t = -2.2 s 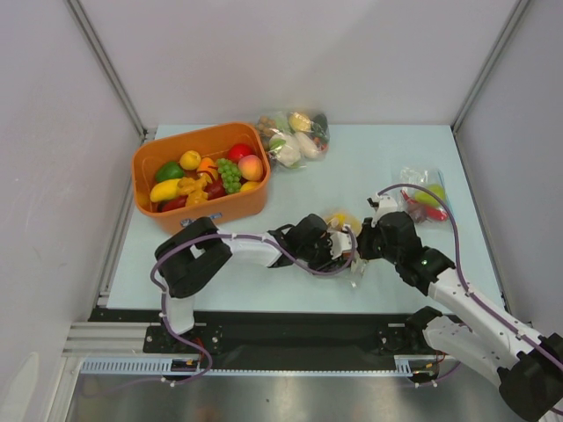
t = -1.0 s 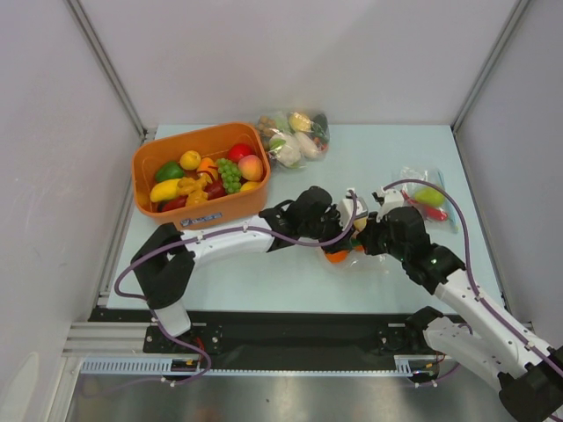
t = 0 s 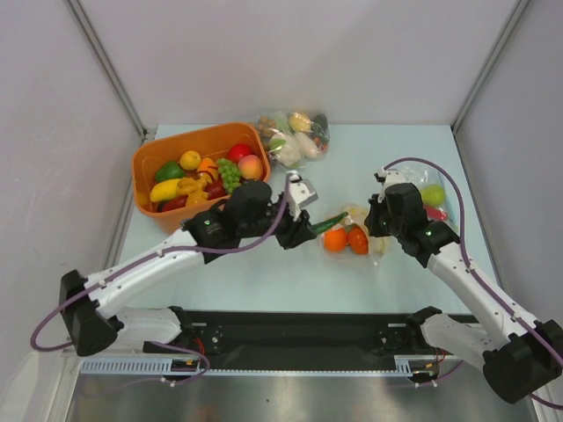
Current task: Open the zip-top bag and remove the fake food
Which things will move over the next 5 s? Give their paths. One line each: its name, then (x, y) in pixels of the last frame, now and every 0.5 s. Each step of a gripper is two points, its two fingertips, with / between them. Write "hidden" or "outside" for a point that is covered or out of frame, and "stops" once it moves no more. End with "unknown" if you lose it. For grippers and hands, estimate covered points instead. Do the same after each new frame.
green toy cucumber: (327, 224) (245, 164) (182, 165) (166, 187) hidden (151, 197) stops
robot's left gripper: (311, 226)/(315, 234) (234, 173)/(242, 175) (173, 171)/(182, 169) (156, 182)/(172, 177) (156, 176)/(178, 171) (274, 174)/(293, 185) (337, 203)/(352, 217) (337, 222)/(353, 234) (336, 227)/(352, 238) (334, 233)/(351, 245) (330, 226)/(349, 237)

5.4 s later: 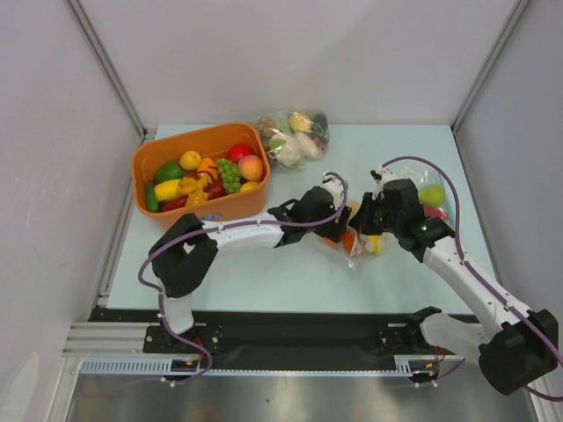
small red-orange toy pumpkin: (351, 240) (350, 241) (349, 241) (348, 240) (348, 241) (350, 241) (350, 242) (349, 243) (343, 240) (337, 227) (296, 188)
round toy orange: (333, 233) (336, 230) (340, 226) (344, 222) (347, 219) (352, 218) (354, 217) (354, 218) (345, 224) (341, 226) (339, 227)
robot's left gripper: (324, 219)/(344, 230) (324, 221)/(345, 232) (333, 218)/(346, 225) (325, 235)/(330, 239) (333, 231)/(346, 241) (338, 237)/(356, 248) (342, 240)/(360, 248) (344, 244)/(354, 248) (333, 243)/(344, 248) (326, 225)/(338, 230) (289, 188)/(302, 193)

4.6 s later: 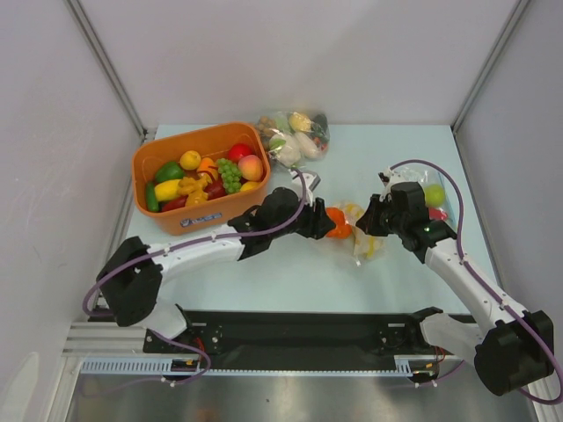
clear zip-top bag with white dots: (354, 232) (350, 232) (350, 233) (350, 234) (350, 234) (353, 229) (352, 225) (345, 227) (339, 228) stops
small red-orange toy pumpkin: (336, 223) (282, 175) (222, 143) (225, 151) (224, 153) (215, 155) stops
robot's left gripper: (321, 218)/(333, 224) (270, 174)/(283, 178) (219, 140)/(233, 139) (222, 141)/(242, 139) (219, 138)/(242, 137) (282, 160)/(305, 167) (302, 211)/(322, 217) (310, 225)/(310, 225) (303, 221)/(303, 221) (303, 221)/(306, 222) (300, 200)/(315, 207)
robot's right gripper: (358, 223)/(358, 223) (358, 224)/(358, 224) (359, 225)/(359, 225) (359, 225)/(359, 225) (360, 225)/(360, 225) (360, 214)/(360, 214) (351, 205)/(351, 205) (349, 203)/(362, 203) (367, 216)/(386, 222) (362, 229)/(371, 233) (365, 231)/(365, 231)

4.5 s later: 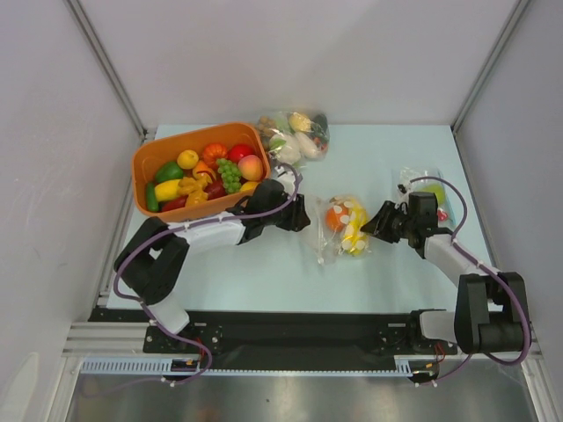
clear zip-top bag with white dots: (337, 228) (337, 228) (340, 229) (343, 230) (346, 230) (348, 231) (354, 235) (355, 236) (354, 230) stops
yellow toy banana bunch: (353, 228) (353, 227) (353, 228) (354, 230) (355, 231) (354, 232) (351, 233) (352, 236) (349, 232) (344, 234) (341, 235)
round toy orange: (337, 217) (338, 217) (339, 218) (341, 219) (344, 220) (347, 220) (346, 225) (347, 234) (365, 231) (367, 228) (367, 226)
robot's left gripper: (300, 218)/(310, 222) (305, 202)/(317, 208) (312, 220)/(319, 224) (329, 236)/(340, 243) (341, 236)/(352, 244) (350, 241)/(354, 244) (342, 242)/(346, 246) (341, 247)/(344, 251) (338, 239)/(340, 242) (332, 240)/(334, 243) (327, 241)/(329, 244)
robot's right gripper: (363, 228)/(367, 231) (365, 231)/(365, 231) (366, 234)/(366, 234) (367, 234)/(367, 234) (367, 234)/(367, 234) (368, 235)/(368, 235) (378, 235)/(378, 235) (381, 233)/(381, 233) (384, 232)/(384, 232) (388, 228)/(388, 228) (389, 228)/(389, 228)

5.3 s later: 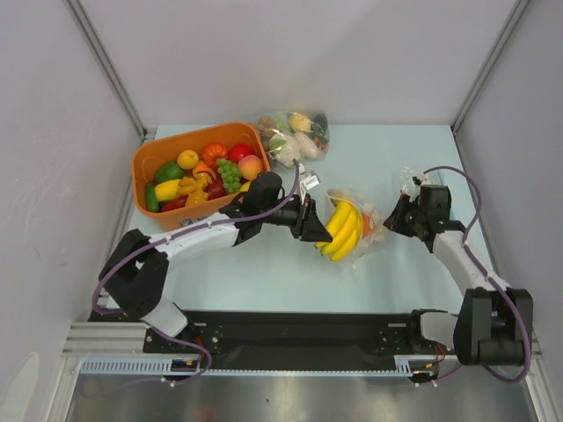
clear zip-top bag with white dots: (355, 225) (350, 214) (350, 210) (349, 206) (348, 201) stops
yellow toy banana bunch: (340, 229) (341, 218) (341, 213) (343, 209) (342, 201) (341, 201) (342, 203) (343, 205) (346, 203) (345, 206) (336, 220)
round toy orange: (362, 225) (357, 211) (358, 206) (358, 204) (357, 199) stops
robot's left gripper: (329, 235)/(332, 238) (332, 223)/(335, 225) (332, 219)/(336, 221) (333, 215)/(337, 217) (332, 209)/(336, 210) (332, 208)/(336, 210) (333, 209)/(336, 210) (334, 210)/(337, 211) (336, 207)/(340, 207) (337, 209)/(340, 209) (324, 225)/(327, 227)
robot's right gripper: (385, 222)/(389, 224) (359, 220)/(370, 220) (354, 239)/(367, 239) (349, 241)/(356, 241) (352, 242)/(352, 242) (353, 236)/(363, 236) (350, 232)/(361, 232) (354, 232)/(354, 232) (353, 234)/(353, 234) (357, 236)/(357, 236) (369, 229)/(369, 229)

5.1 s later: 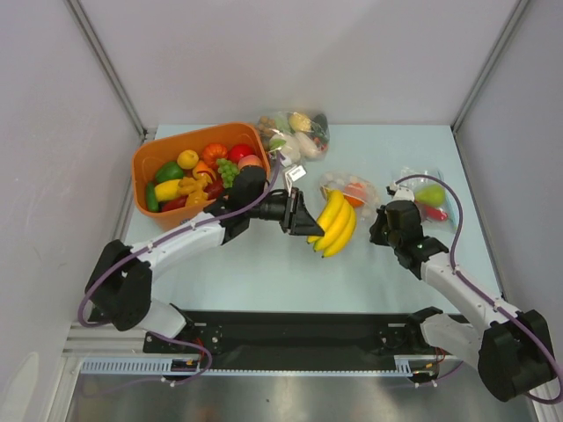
clear zip-top bag with white dots: (350, 199) (351, 201) (353, 203) (351, 203) (353, 203) (354, 203) (355, 203) (355, 203) (353, 204) (348, 208) (345, 214)
yellow toy banana bunch: (334, 223) (320, 241) (269, 184) (190, 166) (171, 178) (168, 178) stops
round toy orange: (355, 194) (352, 193) (352, 193) (352, 193) (355, 193) (356, 193) (356, 193) (358, 195) (359, 199) (358, 203) (359, 206)
robot's left gripper: (321, 230)/(324, 232) (303, 257)/(303, 261) (261, 196)/(264, 199) (193, 177)/(200, 177) (177, 190)/(185, 189) (168, 196)/(191, 194) (158, 176)/(183, 175) (219, 167)/(243, 174) (292, 205)/(311, 213) (310, 209)/(328, 214) (314, 225)/(314, 225)
robot's right gripper: (372, 228)/(372, 228) (376, 226)/(376, 226) (378, 226)/(378, 226) (378, 225)/(378, 225) (378, 224)/(378, 224) (379, 225)/(379, 225) (379, 226)/(379, 226) (379, 226)/(379, 226) (366, 230)/(366, 230) (353, 235)/(353, 235) (359, 214)/(373, 214)

